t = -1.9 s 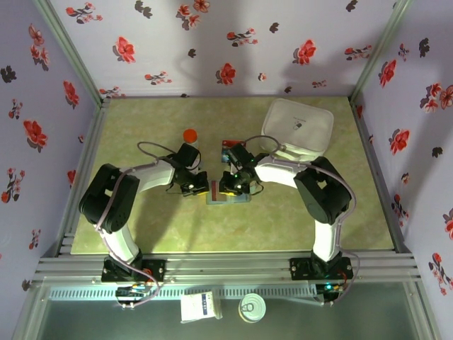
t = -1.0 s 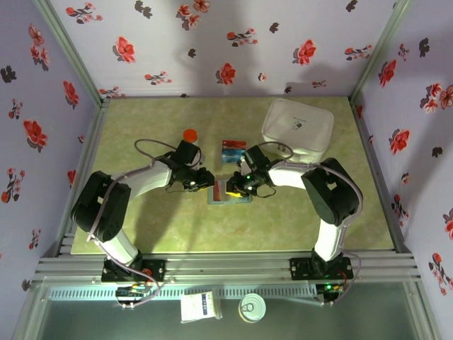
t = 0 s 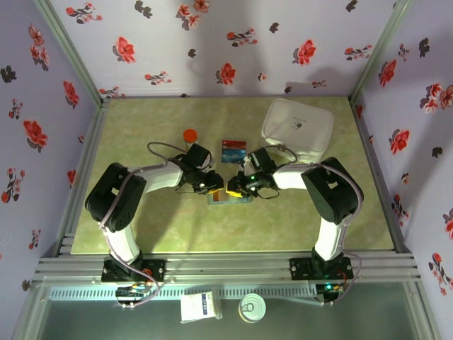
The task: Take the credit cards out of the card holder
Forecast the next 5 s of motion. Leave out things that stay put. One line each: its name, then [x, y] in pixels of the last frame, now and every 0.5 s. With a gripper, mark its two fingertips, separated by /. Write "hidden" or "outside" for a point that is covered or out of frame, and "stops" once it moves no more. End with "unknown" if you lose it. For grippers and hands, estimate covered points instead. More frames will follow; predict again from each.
robot's left gripper: [218, 190]/[223, 188] [221, 188]/[224, 187] [224, 186]/[229, 184] [238, 185]/[247, 181] [234, 183]/[243, 179] [215, 186]/[221, 184] [211, 188]/[212, 188] stops
robot's right gripper: [227, 191]/[230, 193] [228, 190]/[231, 192] [240, 176]/[244, 178] [255, 172]/[260, 175] [255, 176]/[260, 179] [240, 184]/[245, 186] [231, 187]/[236, 188] [229, 188]/[233, 189] [226, 189]/[230, 190] [223, 189]/[227, 190] [220, 190]/[224, 191]

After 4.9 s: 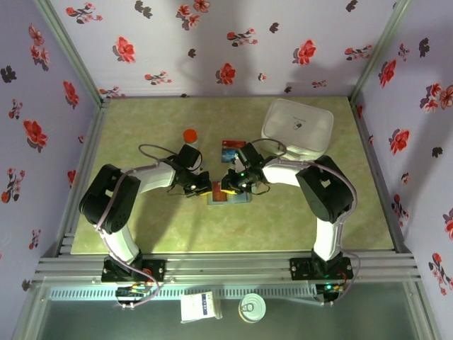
red credit card: [219, 191] [221, 191] [222, 191] [222, 191] [222, 191] [224, 190] [230, 188] [236, 185] [243, 161] [238, 147] [235, 137]
robot's left gripper: [210, 191]/[210, 191] [210, 191]/[210, 191] [210, 191]/[210, 191] [215, 189]/[215, 189] [214, 191]/[214, 191] [214, 191]/[214, 191] [214, 191]/[214, 191] [213, 191]/[213, 191] [211, 189]/[213, 189] [205, 185]/[208, 184] [195, 186]/[198, 185]
robot's right gripper: [222, 190]/[225, 191] [223, 190]/[226, 191] [224, 187]/[229, 188] [225, 187]/[230, 188] [225, 191]/[230, 192] [224, 191]/[227, 192] [227, 188]/[228, 188] [238, 186]/[238, 186] [247, 168]/[247, 168] [243, 144]/[243, 143] [237, 137]/[238, 137]

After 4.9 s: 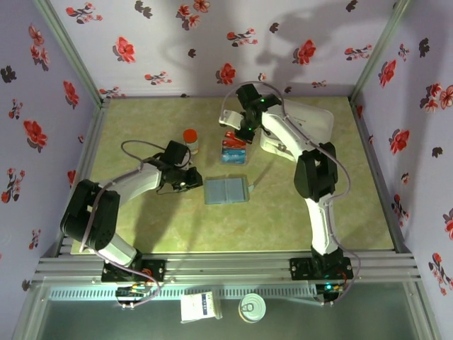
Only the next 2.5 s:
robot's left gripper: [198, 185]/[201, 184] [188, 186]/[191, 185] [157, 180]/[180, 174] [132, 170]/[158, 166] [118, 167]/[144, 164] [124, 162]/[149, 159]
robot's right gripper: [239, 137]/[239, 136] [238, 139]/[239, 136] [255, 143]/[261, 133] [282, 166]/[305, 158] [298, 164]/[323, 163] [303, 156]/[327, 159]

